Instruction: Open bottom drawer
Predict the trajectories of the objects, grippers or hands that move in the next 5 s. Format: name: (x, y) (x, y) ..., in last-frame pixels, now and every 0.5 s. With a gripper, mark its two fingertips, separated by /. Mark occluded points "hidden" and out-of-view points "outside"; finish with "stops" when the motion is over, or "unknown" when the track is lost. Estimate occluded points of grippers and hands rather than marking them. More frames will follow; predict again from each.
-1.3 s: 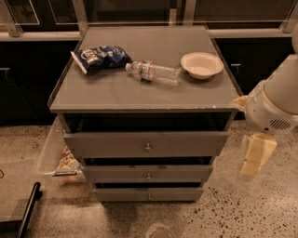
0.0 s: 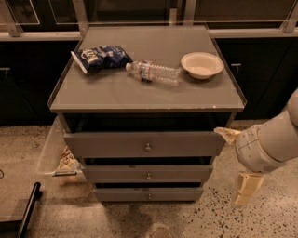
robot gripper with yellow fingers: (215, 130)/(238, 204) (207, 140)/(227, 210) (200, 151)/(217, 214) (195, 160)/(210, 216) (194, 165)/(208, 220) (193, 170)/(206, 222) (192, 172)/(203, 222) (188, 178)/(195, 225) (183, 179)/(189, 224) (181, 182)/(186, 225) (180, 183)/(184, 226)

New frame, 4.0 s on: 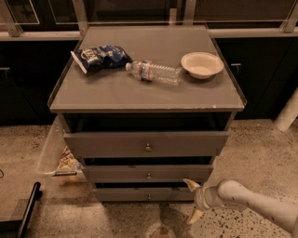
robot gripper with yellow fingers: (183, 179)/(189, 224) (181, 182)/(186, 225) (180, 183)/(184, 226) (178, 184)/(183, 226) (177, 185)/(182, 226) (175, 183)/(179, 222) (175, 184)/(177, 219) (175, 184)/(177, 217) (174, 184)/(175, 211) (172, 186)/(173, 206) (173, 192)/(173, 206)

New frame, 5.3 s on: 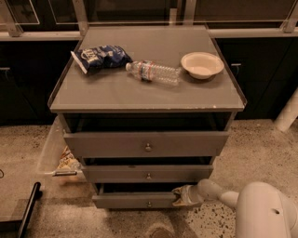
gray bottom drawer: (148, 198) (148, 198) (148, 198) (148, 201) (148, 203) (148, 204) (148, 204) (148, 204) (148, 204) (148, 205) (148, 207)
robot gripper with yellow fingers: (172, 191)/(173, 205) (173, 188)/(174, 210) (175, 189)/(176, 215) (177, 198)/(176, 213) (178, 202)/(178, 215) (178, 200)/(179, 220) (179, 189)/(183, 230) (178, 195)/(179, 224) (179, 203)/(179, 217) (181, 207)/(181, 219) (183, 211)/(183, 221)

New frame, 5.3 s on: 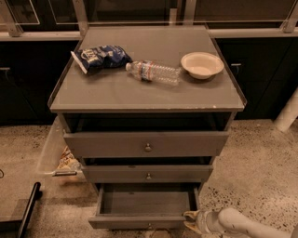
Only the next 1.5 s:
robot gripper with yellow fingers: (184, 214)/(184, 223) (184, 213)/(185, 232) (186, 206)/(190, 236) (188, 200)/(194, 236)

